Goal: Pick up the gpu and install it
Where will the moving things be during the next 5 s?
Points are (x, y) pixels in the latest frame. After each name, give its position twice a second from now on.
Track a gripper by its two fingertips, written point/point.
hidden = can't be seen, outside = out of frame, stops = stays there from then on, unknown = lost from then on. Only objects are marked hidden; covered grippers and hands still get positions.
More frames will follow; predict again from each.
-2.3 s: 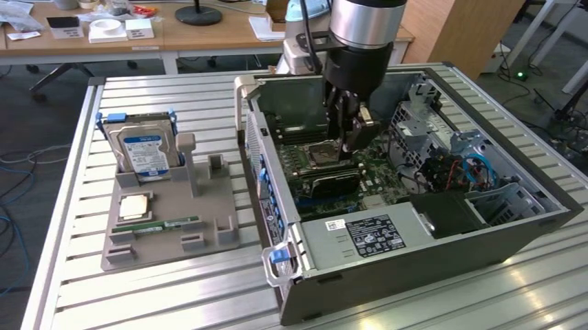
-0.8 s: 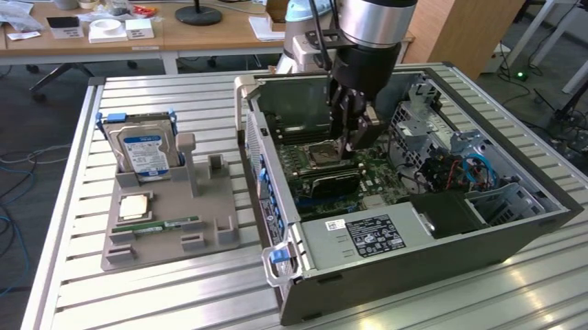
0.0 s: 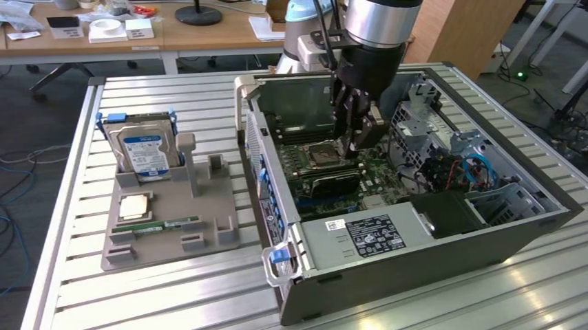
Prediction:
gripper: (336, 138)/(346, 158) (336, 138)/(346, 158) (336, 138)/(346, 158) (338, 142)/(344, 155) (339, 146)/(342, 151) (340, 149)/(341, 149) (340, 149)/(341, 149) (340, 149)/(341, 149) (340, 149)/(340, 150) stops

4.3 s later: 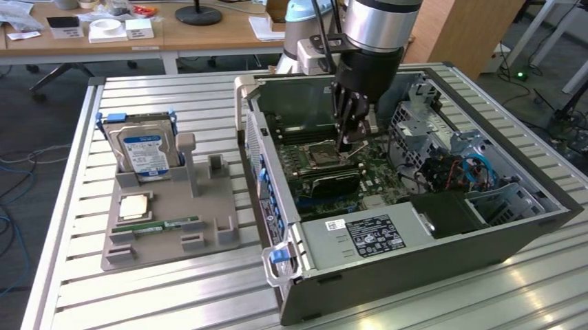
gripper: (340, 151)/(340, 151) (339, 153)/(339, 153) (337, 154)/(337, 154) (336, 156)/(336, 157) (335, 158)/(336, 158) (335, 158)/(335, 158) (333, 158)/(333, 158) stops

